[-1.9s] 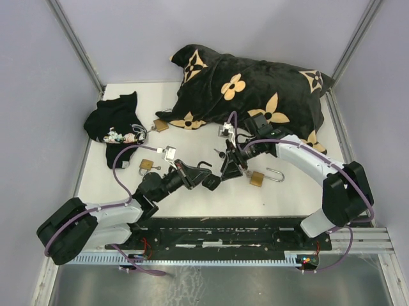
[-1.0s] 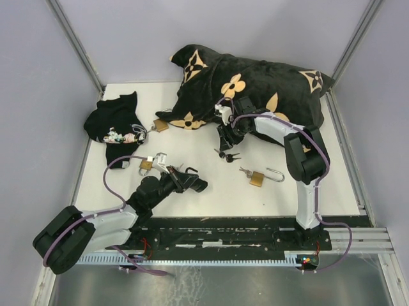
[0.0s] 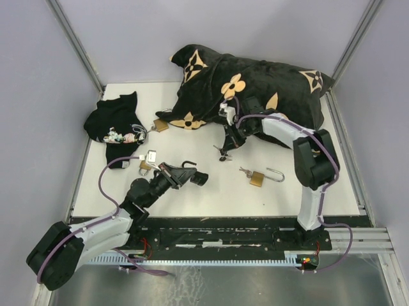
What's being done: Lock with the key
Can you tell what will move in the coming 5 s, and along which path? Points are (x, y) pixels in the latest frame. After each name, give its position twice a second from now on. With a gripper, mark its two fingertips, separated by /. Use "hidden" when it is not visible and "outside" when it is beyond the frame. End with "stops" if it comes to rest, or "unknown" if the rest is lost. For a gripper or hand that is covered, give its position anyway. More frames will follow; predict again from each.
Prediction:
black padlock: (196, 175) (197, 143) (205, 134) (208, 136) (207, 136) (210, 145) (213, 157) (208, 165) (208, 168) stops
black-headed key bunch: (223, 154) (228, 150) (240, 151) (237, 162) (231, 160) (233, 157) (228, 158) (231, 153) (232, 157) (232, 161) (229, 166)
robot's left gripper: (195, 168)/(195, 168) (193, 133)/(192, 133) (201, 123)/(201, 123) (206, 126)/(206, 126) (204, 124)/(204, 124) (210, 141)/(210, 141) (215, 149)/(215, 149) (209, 163)/(210, 163) (210, 167)/(211, 167) (189, 163)/(199, 160) (200, 151)/(207, 154)
robot's right gripper: (224, 150)/(224, 150) (231, 141)/(231, 141) (245, 143)/(245, 143) (242, 153)/(242, 153) (237, 150)/(237, 150) (235, 147)/(235, 147) (227, 150)/(227, 150) (233, 149)/(233, 149) (234, 154)/(234, 154) (234, 155)/(234, 155) (232, 160)/(232, 160)

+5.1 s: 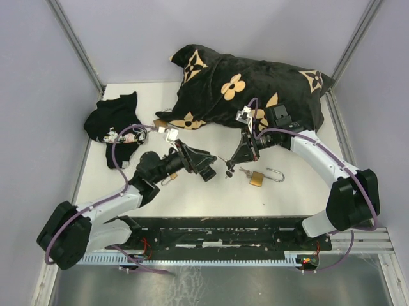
black-headed key bunch: (228, 168) (229, 170) (230, 171) (230, 171) (231, 170) (231, 166) (230, 164) (228, 164) (233, 162) (253, 151) (261, 145)
robot's left gripper: (209, 152)/(215, 156) (220, 154)/(224, 157) (225, 160)/(226, 161) (226, 163)/(226, 163) (222, 160)/(222, 160) (224, 155)/(224, 155) (223, 153)/(223, 153) (221, 153)/(221, 153) (210, 154)/(215, 155) (193, 172)/(206, 168) (203, 171)/(217, 170)
robot's right gripper: (231, 162)/(231, 162) (230, 164)/(230, 164) (231, 165)/(231, 165) (231, 165)/(231, 165) (230, 167)/(231, 157) (225, 157)/(226, 152) (224, 157)/(224, 154) (224, 157)/(224, 157) (229, 155)/(229, 155) (251, 146)/(251, 146) (262, 140)/(262, 140)

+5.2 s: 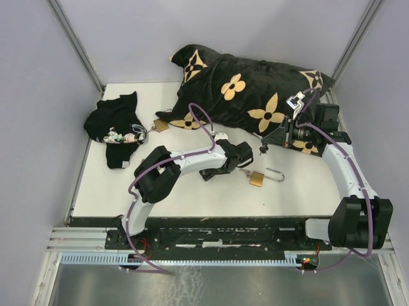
black padlock: (207, 170) (203, 174) (198, 177) (194, 180) (189, 183) (189, 183) (189, 183) (192, 182) (199, 172) (209, 146) (217, 134)
black-headed key bunch: (263, 145) (264, 143) (264, 143) (264, 143) (264, 143) (263, 144) (263, 144) (262, 144) (255, 150) (246, 155) (240, 156)
robot's left gripper: (203, 170)/(216, 170) (195, 176)/(208, 176) (189, 177)/(195, 176) (184, 184)/(188, 181) (184, 187)/(191, 181) (181, 187)/(193, 179) (184, 189)/(199, 184) (185, 187)/(197, 183) (189, 182)/(201, 178) (205, 148)/(214, 139) (216, 136)/(222, 125)
robot's right gripper: (263, 139)/(263, 139) (264, 138)/(264, 138) (265, 137)/(265, 137) (265, 136)/(265, 136) (264, 136)/(264, 136) (263, 137)/(263, 137) (263, 137)/(263, 137) (263, 137)/(263, 137) (258, 141)/(258, 141) (243, 153)/(243, 153) (236, 154)/(236, 154)

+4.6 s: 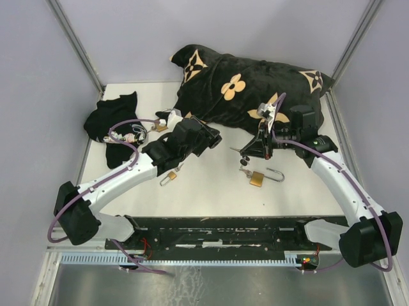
black-headed key bunch: (243, 157) (238, 156) (237, 152) (236, 152) (236, 152) (236, 150) (236, 151) (236, 156) stops
robot's left gripper: (209, 142)/(217, 132) (218, 137)/(224, 126) (218, 138)/(224, 127) (218, 138)/(224, 127) (218, 139)/(223, 127) (217, 140)/(223, 128) (217, 141)/(222, 129) stops
robot's right gripper: (241, 152)/(241, 151) (236, 152)/(236, 152) (235, 147)/(235, 147) (234, 147)/(234, 147) (235, 145)/(235, 145) (235, 144)/(236, 144) (235, 146)/(235, 146) stops

